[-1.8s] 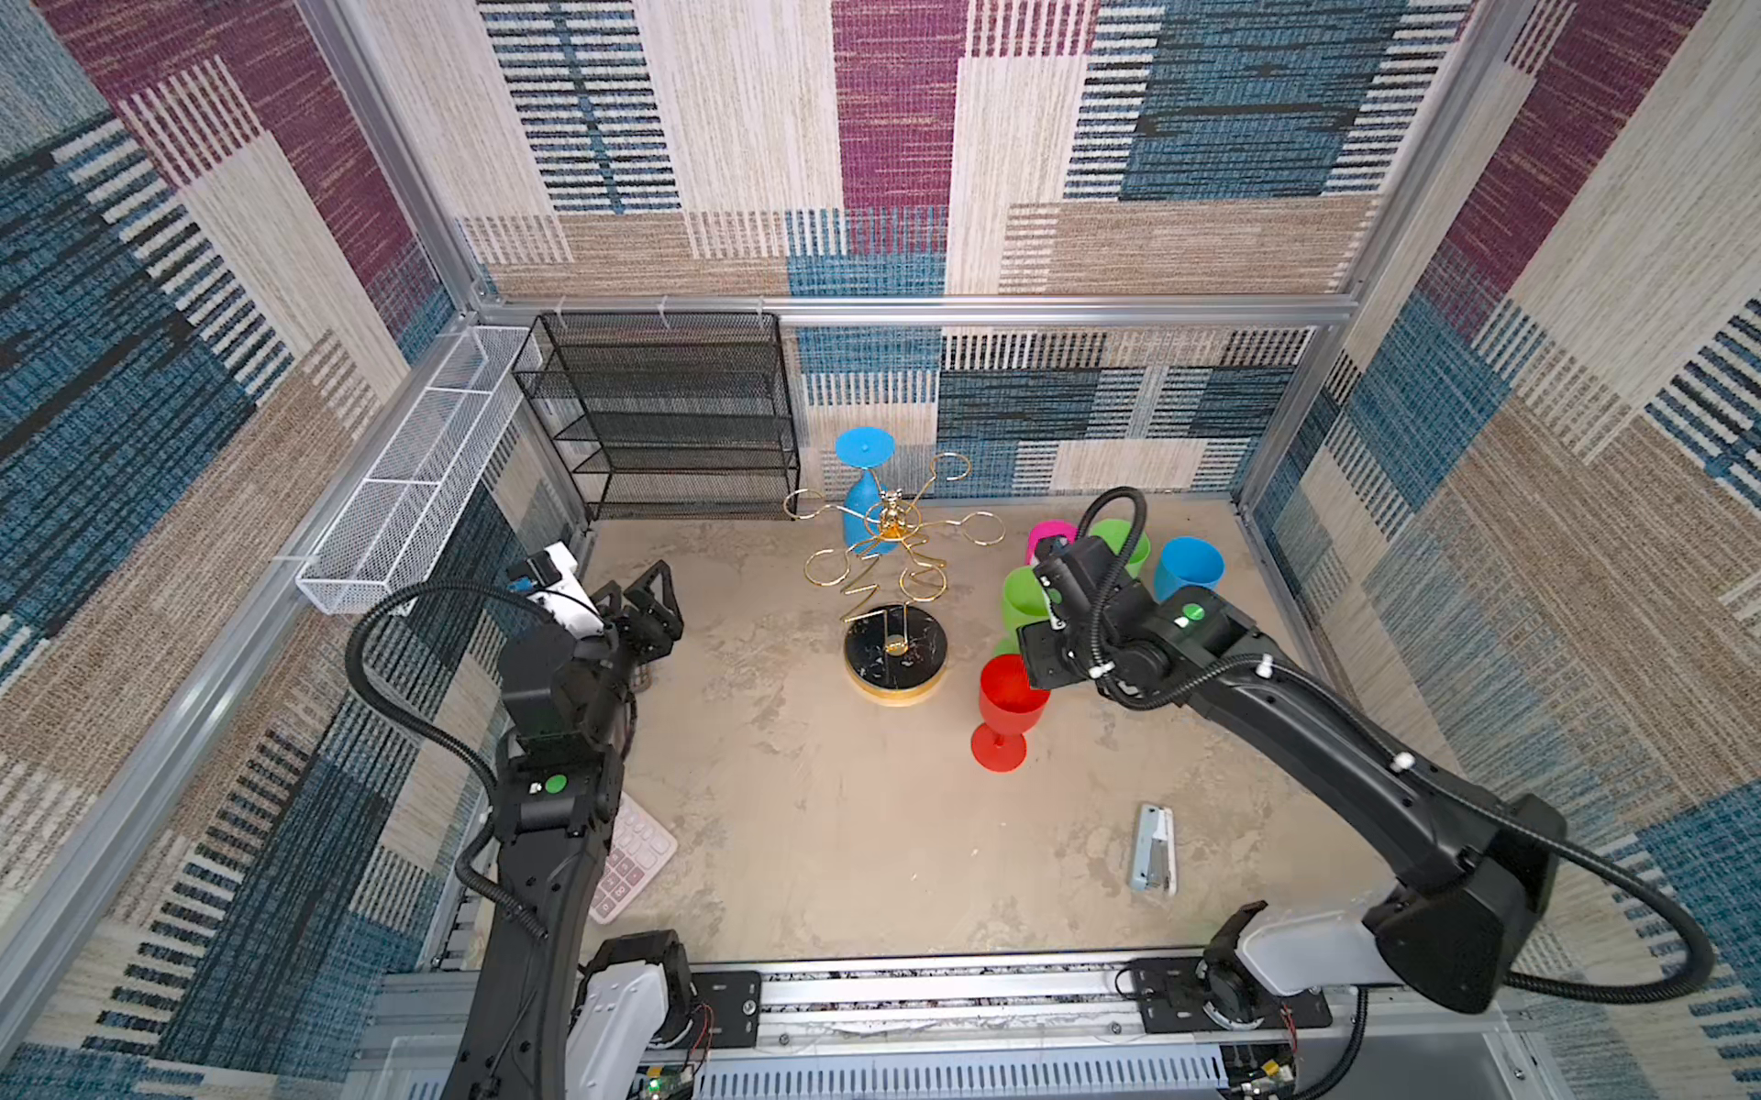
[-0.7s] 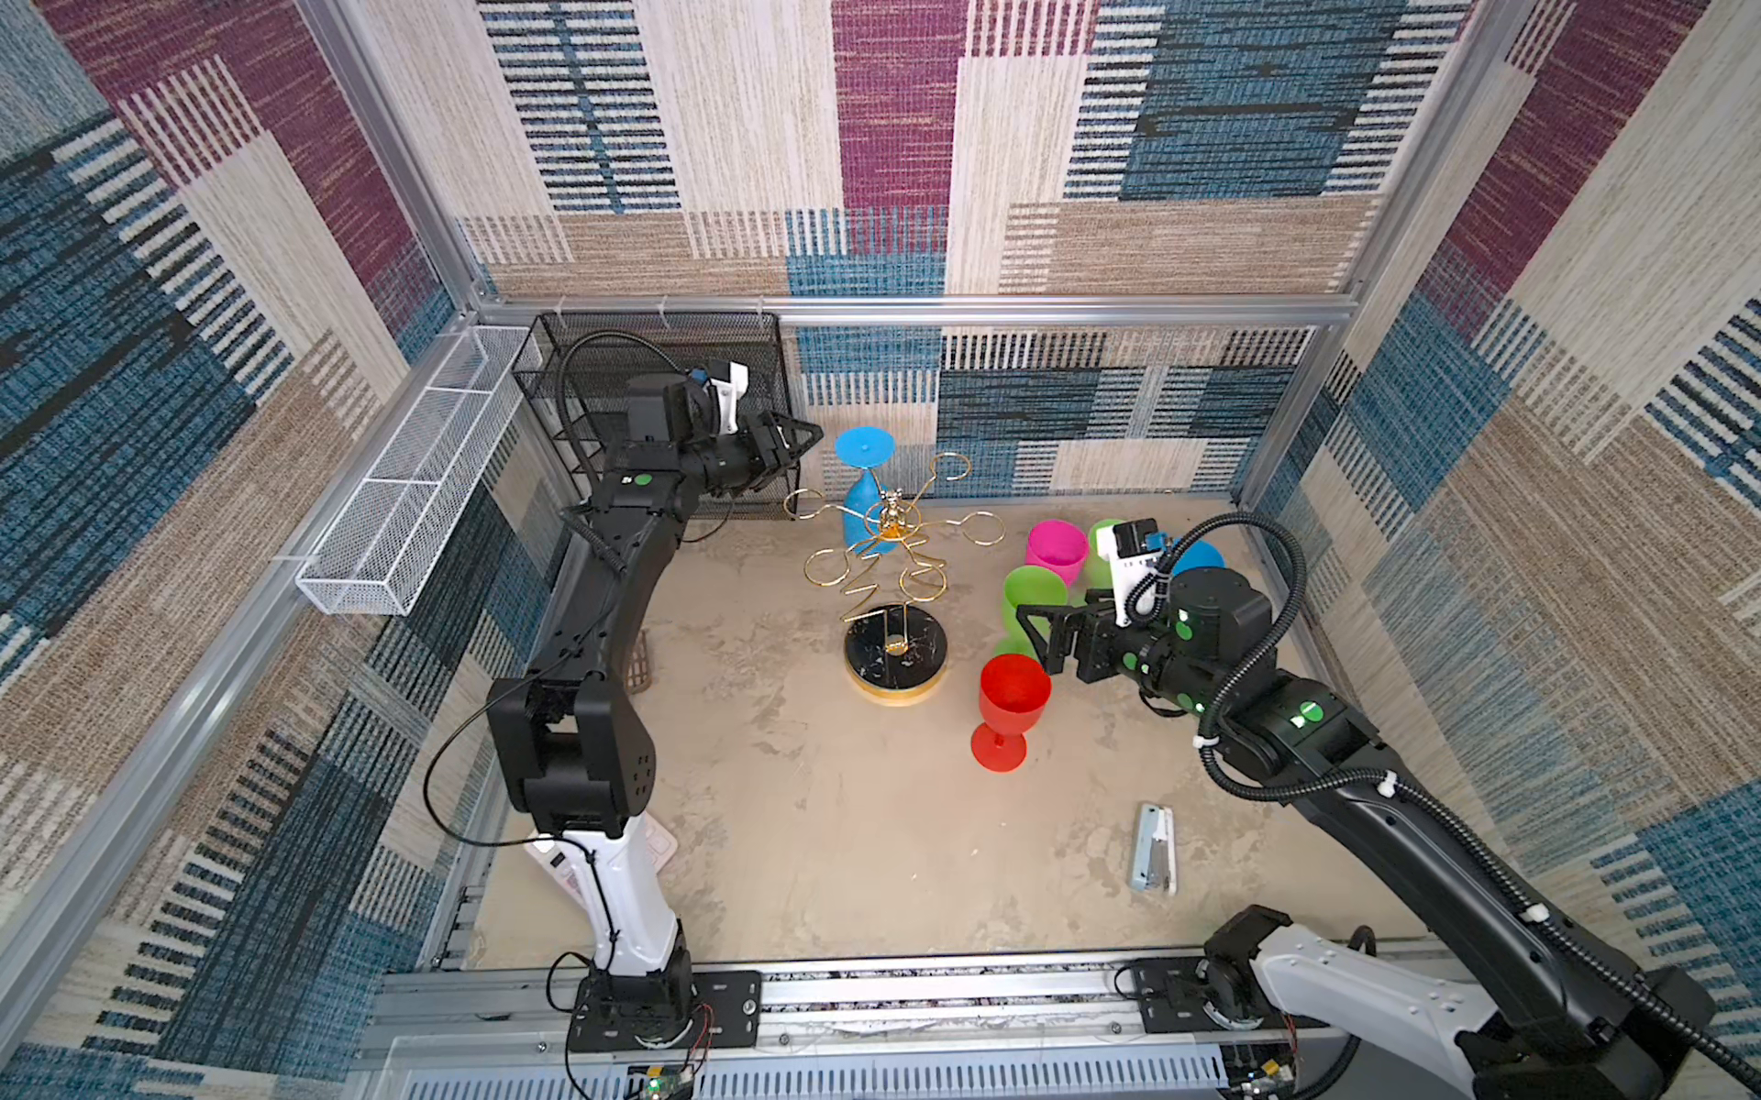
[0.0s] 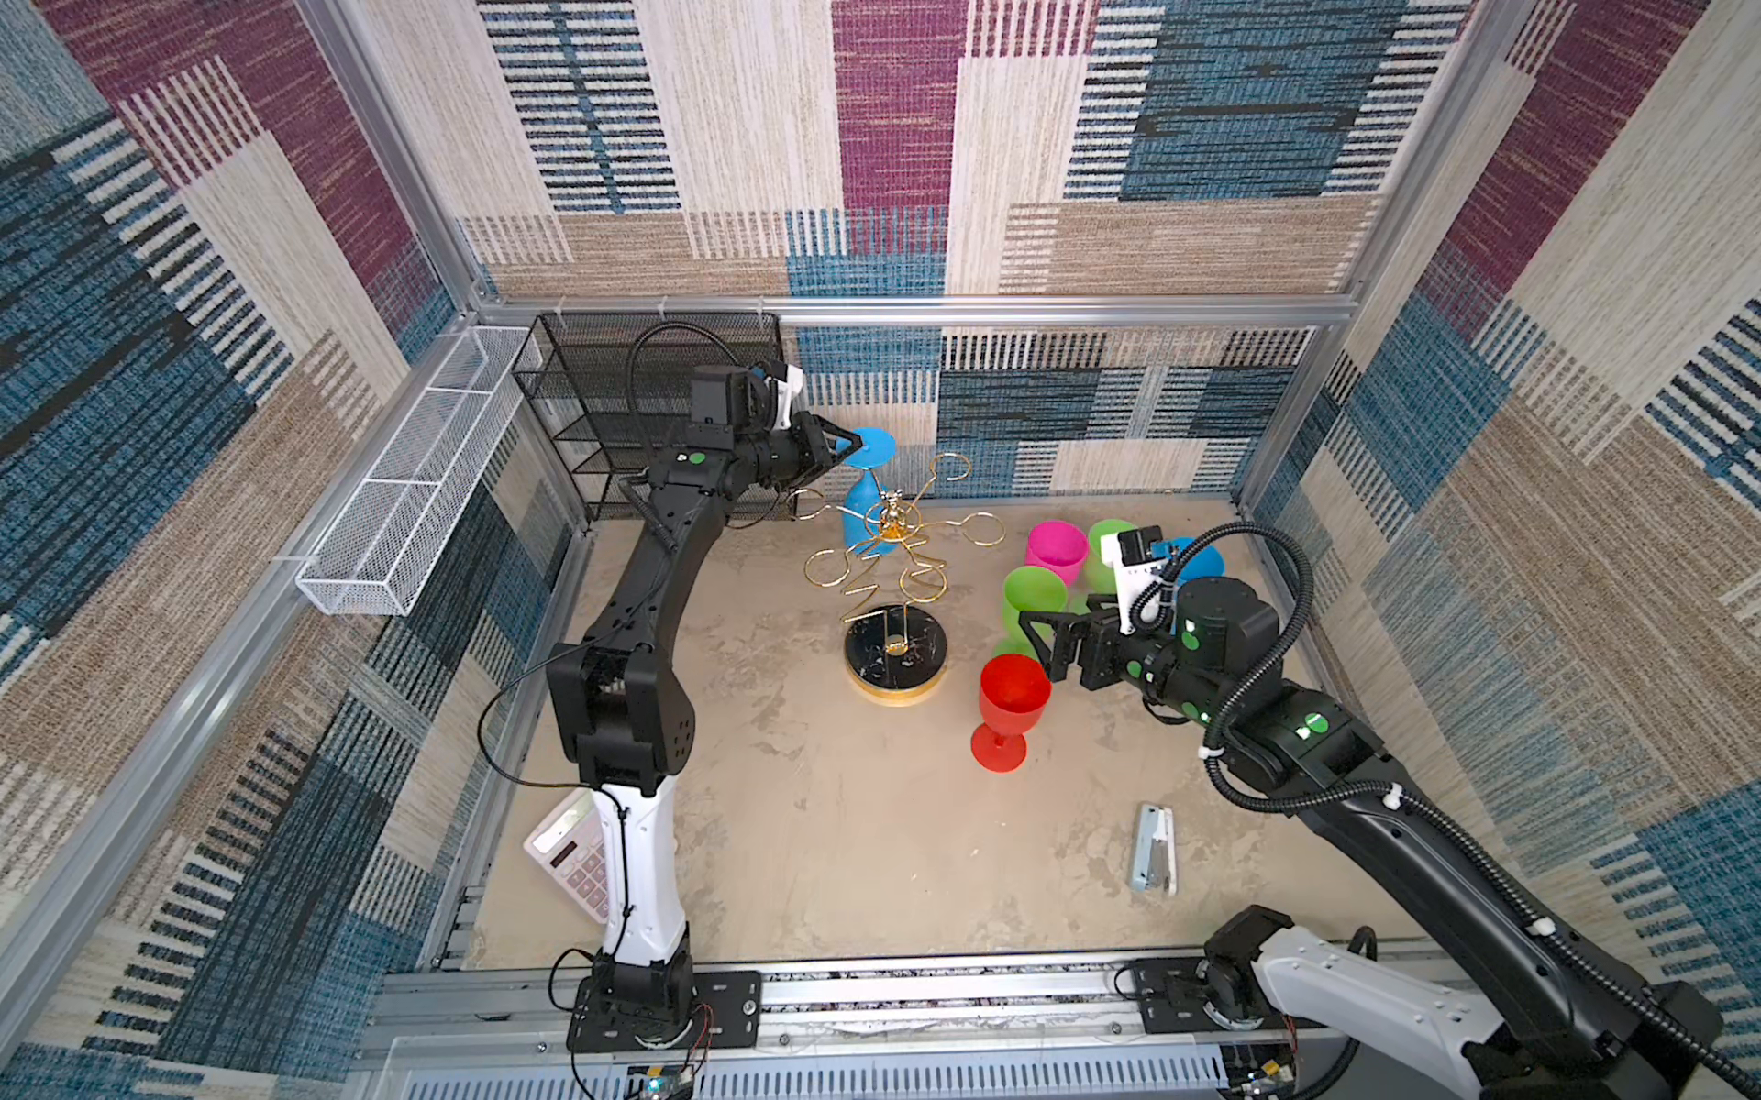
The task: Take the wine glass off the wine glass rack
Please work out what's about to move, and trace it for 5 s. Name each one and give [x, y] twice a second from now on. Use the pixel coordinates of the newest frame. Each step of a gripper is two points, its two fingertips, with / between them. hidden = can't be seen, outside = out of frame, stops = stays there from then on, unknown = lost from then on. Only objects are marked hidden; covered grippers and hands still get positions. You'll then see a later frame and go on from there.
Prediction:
blue wine glass: [867, 495] [857, 484] [855, 476] [860, 474] [859, 484] [864, 489] [872, 483] [877, 474] [884, 465] [891, 456] [894, 418]
robot's left gripper: [851, 447]/[861, 440] [854, 439]/[856, 437] [852, 438]/[853, 437] [858, 433]/[858, 431] [857, 446]/[858, 445] [868, 458]/[869, 457] [881, 447]/[882, 446] [879, 440]/[880, 439] [879, 432]/[880, 431] [884, 427]/[885, 426] [885, 388]/[885, 387]

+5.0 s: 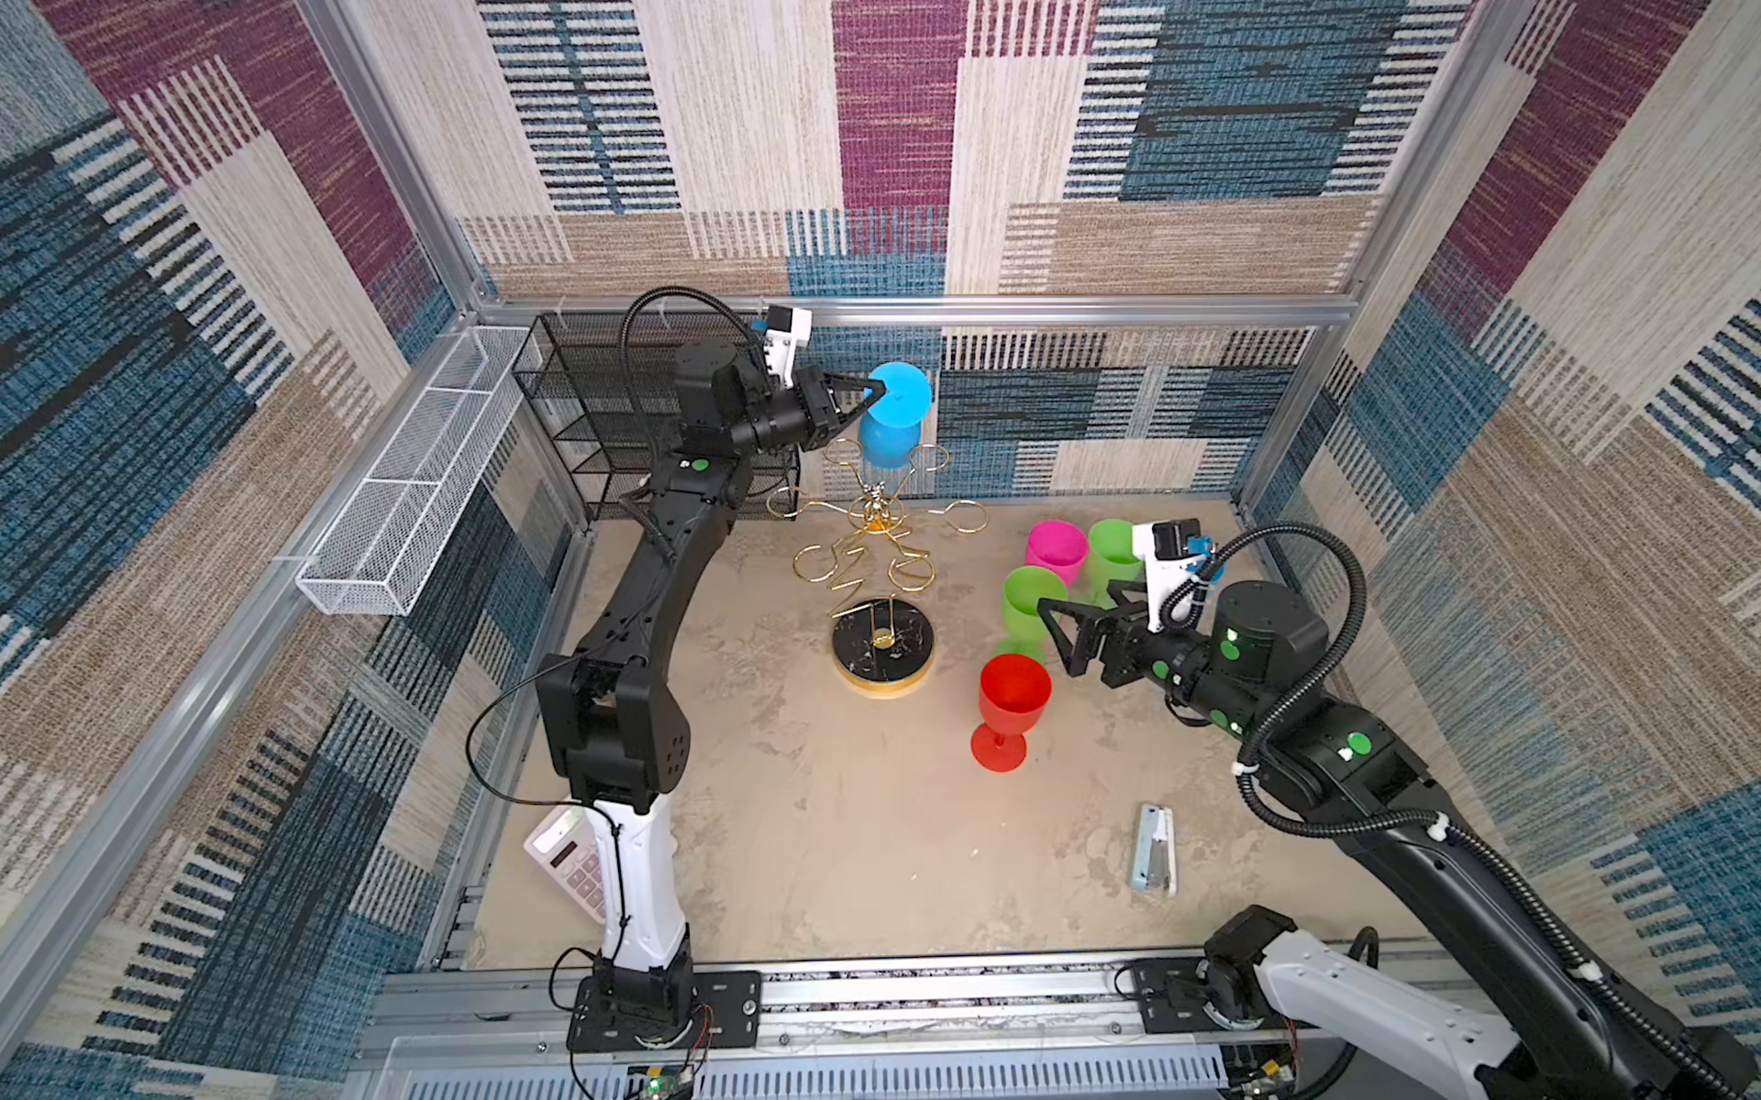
blue wine glass: [894, 418] [887, 379] [882, 365] [874, 406] [867, 454] [867, 466] [867, 470] [901, 468] [949, 495] [930, 550] [906, 599]
robot's left gripper: [885, 388]/[885, 387] [869, 357]/[870, 356] [844, 330]/[844, 329] [825, 401]/[825, 401] [815, 435]/[814, 435] [816, 449]/[815, 448] [814, 447]/[813, 446] [802, 440]/[796, 436] [764, 482]/[779, 496] [783, 515]/[805, 543] [812, 530]/[829, 562]
robot's right gripper: [1041, 603]/[1107, 587] [1044, 592]/[1114, 566] [1017, 547]/[1088, 499] [932, 512]/[994, 433] [855, 511]/[908, 423] [833, 507]/[885, 422] [838, 501]/[878, 437] [864, 510]/[906, 452] [921, 551]/[964, 503] [915, 620]/[951, 578] [884, 655]/[915, 612]

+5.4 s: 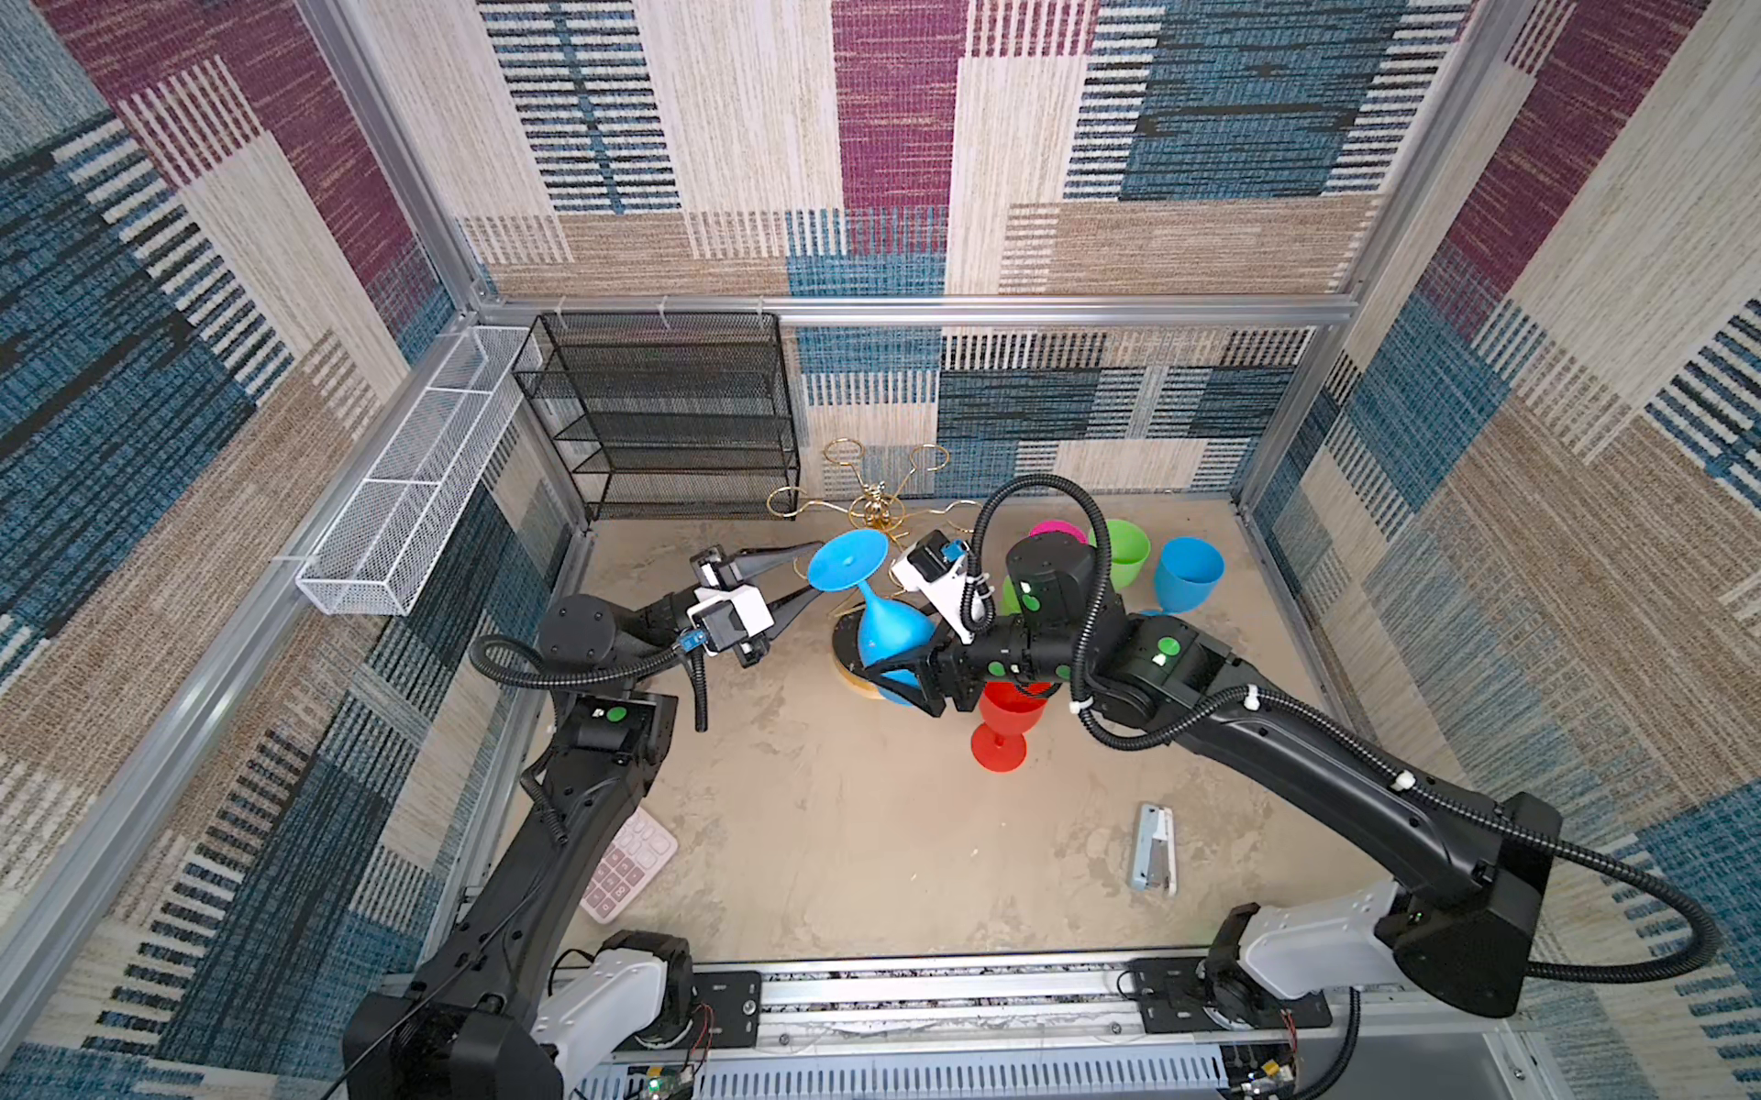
blue wine glass: [886, 621] [880, 621] [865, 592] [854, 590] [845, 596] [855, 596] [897, 616] [903, 731] [905, 761] stops
robot's left gripper: [822, 544]/[836, 576] [827, 565]/[829, 568] [781, 538]/[783, 540] [736, 563]/[739, 564] [741, 575]/[744, 576] [729, 584]/[758, 598] [645, 632]/[721, 625] [616, 634]/[698, 622] stops
robot's right gripper: [868, 673]/[897, 629] [861, 672]/[890, 630] [924, 614]/[967, 555] [949, 594]/[982, 567] [905, 599]/[920, 585] [908, 580]/[911, 578] [939, 615]/[941, 612] [933, 706]/[936, 703] [928, 736]/[933, 729] [890, 718]/[927, 681] [1018, 622]/[1088, 597]

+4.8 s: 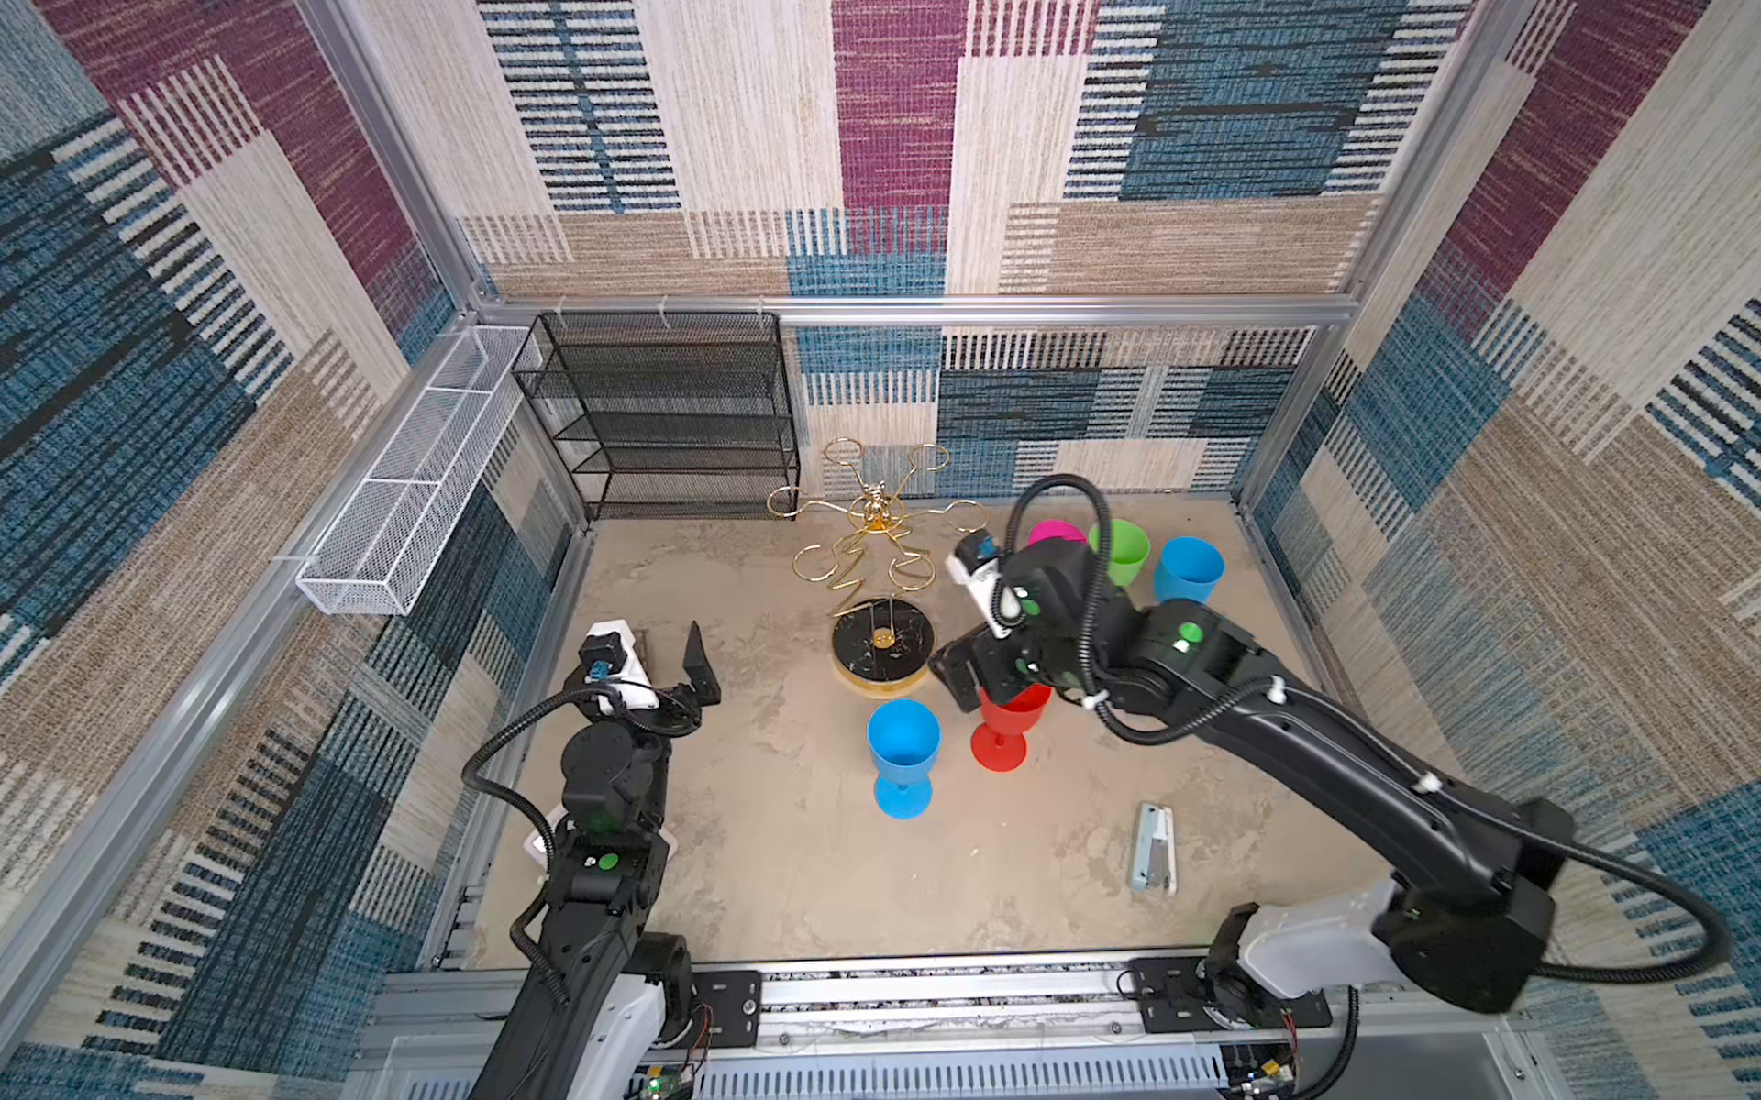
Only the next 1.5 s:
robot's left gripper: [610, 638]/[694, 626] [636, 662]/[713, 654] [653, 690]/[724, 687] [664, 692]/[732, 690]
robot's right gripper: [929, 666]/[997, 622] [1075, 611]/[1144, 605] [1116, 639]/[1189, 637] [1131, 657]/[1204, 655]

